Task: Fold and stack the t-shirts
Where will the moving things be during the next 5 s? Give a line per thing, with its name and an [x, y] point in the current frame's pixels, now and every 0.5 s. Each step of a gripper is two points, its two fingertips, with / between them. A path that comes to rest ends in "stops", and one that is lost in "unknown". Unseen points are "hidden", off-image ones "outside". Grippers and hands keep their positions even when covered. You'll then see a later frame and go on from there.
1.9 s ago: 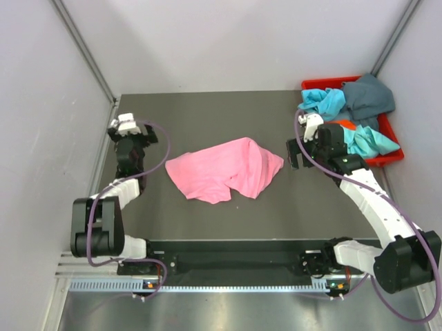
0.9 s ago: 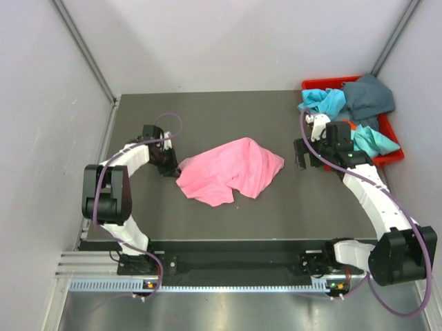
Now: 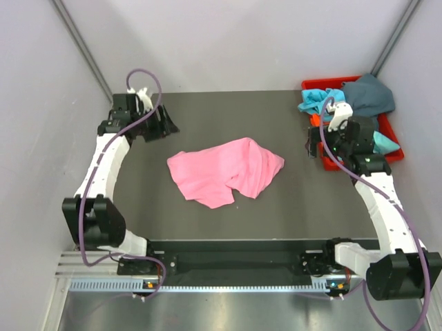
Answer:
pink t-shirt: [226, 172] [226, 172] [226, 172] [226, 172] [226, 172] [226, 172] [226, 172] [218, 168] [180, 151] [196, 156] [217, 169]
robot's left gripper: [166, 135]/[179, 131] [161, 154]/[176, 148] [166, 171]/[177, 168] [173, 156]/[173, 156] [164, 135]/[171, 133] [164, 160]/[175, 155] [171, 157]/[171, 157] [168, 150]/[168, 150] [131, 85]/[131, 85] [223, 114]/[223, 114] [238, 125]/[253, 132]
robot's right gripper: [308, 145]/[333, 139] [314, 153]/[339, 150] [317, 155]/[342, 153] [319, 156]/[344, 155] [319, 156]/[344, 155] [320, 158]/[346, 158] [321, 159]/[347, 159] [321, 160]/[346, 160] [319, 156]/[344, 157] [321, 150]/[347, 150] [321, 152]/[346, 154]

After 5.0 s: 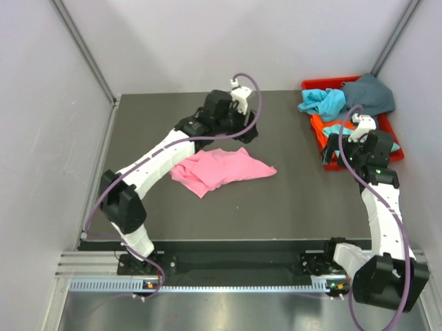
pink t-shirt: [217, 169] [217, 169] [217, 169] [217, 169] [217, 169] [217, 169] [217, 153] [239, 146] [252, 159] [254, 163] [255, 161]
robot's left gripper: [242, 127]/[256, 134] [173, 144]/[187, 144] [167, 154]/[179, 152] [167, 159]/[179, 157] [168, 164]/[179, 162] [167, 166]/[177, 164] [163, 146]/[172, 144] [156, 112]/[168, 110] [183, 156]/[192, 152] [196, 148]/[204, 142] [206, 151]/[206, 151]
robot's right gripper: [323, 152]/[347, 153] [289, 138]/[307, 135] [249, 157]/[263, 152] [240, 150]/[253, 146] [236, 153]/[246, 150] [239, 149]/[239, 149] [242, 121]/[242, 121] [261, 85]/[261, 84] [272, 133]/[272, 133] [276, 131]/[276, 131] [278, 129]/[278, 129]

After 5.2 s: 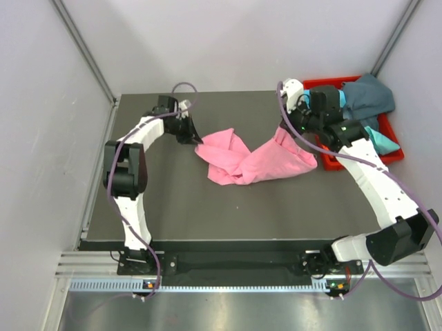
pink t-shirt: [256, 160] [227, 107] [255, 176] [253, 188] [252, 187] [252, 187] [252, 187] [253, 187] [254, 186] [255, 179] [260, 131]
robot's left gripper: [202, 142]/[202, 142] [174, 89]/[174, 89] [171, 138]/[179, 139] [174, 171]/[186, 170] [174, 196]/[184, 191] [180, 193]/[181, 193] [170, 196]/[181, 190] [174, 195]/[179, 192] [175, 200]/[181, 196] [180, 183]/[180, 183] [169, 120]/[169, 120]
robot's right gripper: [282, 123]/[283, 123] [305, 89]/[305, 89] [305, 129]/[306, 129] [301, 134]/[301, 134] [300, 132]/[300, 132] [300, 131]/[301, 131] [301, 130]/[302, 130] [305, 130]/[305, 130] [308, 131]/[309, 131] [310, 131]/[310, 131] [323, 86]/[323, 86]

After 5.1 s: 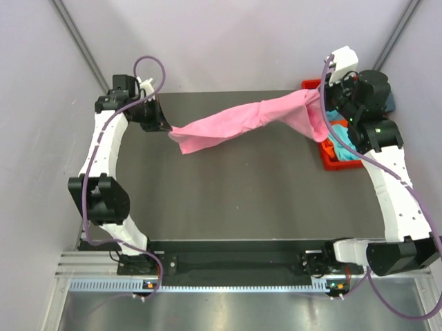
pink t-shirt: [261, 118] [262, 140] [249, 161] [241, 174] [240, 174] [240, 174] [240, 174] [240, 174] [240, 173] [233, 166] [220, 160]
robot's left gripper: [171, 129]/[171, 129] [169, 119]/[169, 119] [173, 127]/[173, 127] [174, 144]/[181, 141] [172, 169]/[179, 166] [168, 172]/[173, 168] [169, 171]/[173, 169] [170, 172]/[173, 170] [173, 171]/[173, 171] [164, 147]/[164, 147] [156, 140]/[156, 140]
robot's right gripper: [322, 87]/[322, 87] [329, 97]/[329, 96] [312, 110]/[312, 110] [298, 119]/[298, 119] [298, 119]/[298, 119] [298, 120]/[299, 120] [299, 120]/[299, 120] [299, 120]/[299, 120] [299, 119]/[300, 119] [297, 106]/[297, 106] [287, 113]/[287, 112]

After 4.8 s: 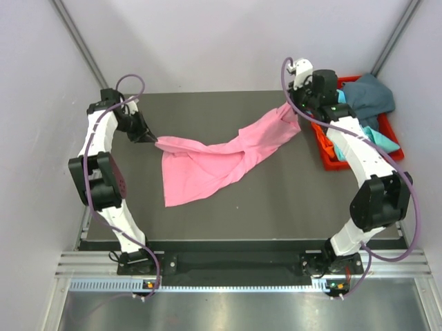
pink t-shirt: [223, 157] [214, 165] [224, 165] [224, 165] [224, 165] [224, 165] [224, 166] [222, 167] stops
robot's left gripper: [157, 140]/[157, 140] [157, 141]/[157, 141] [158, 145]/[158, 145] [159, 148]/[159, 148] stops
robot's right gripper: [289, 100]/[290, 100] [277, 162]/[278, 162] [276, 142]/[287, 136] [282, 150]/[291, 149] [263, 149]/[270, 148] [254, 151]/[260, 150] [240, 173]/[246, 171] [253, 164]/[258, 160] [261, 169]/[266, 164] [262, 165]/[263, 165] [251, 134]/[251, 134]

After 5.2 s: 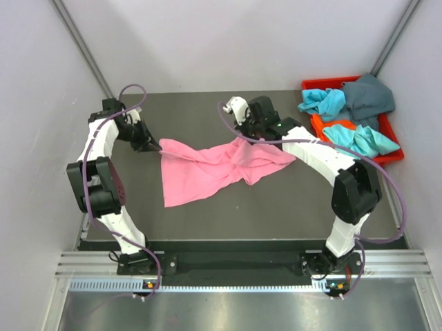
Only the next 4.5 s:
robot's left gripper: [161, 149]/[161, 149] [160, 146]/[160, 146] [159, 143]/[159, 143] [159, 141]/[159, 141] stops
robot's right gripper: [244, 135]/[244, 135] [251, 120]/[251, 120] [278, 125]/[292, 117] [250, 138]/[261, 127] [259, 164]/[268, 154] [256, 167]/[264, 158] [261, 162]/[268, 153] [260, 165]/[264, 158] [262, 160]/[264, 157] [260, 150]/[260, 150]

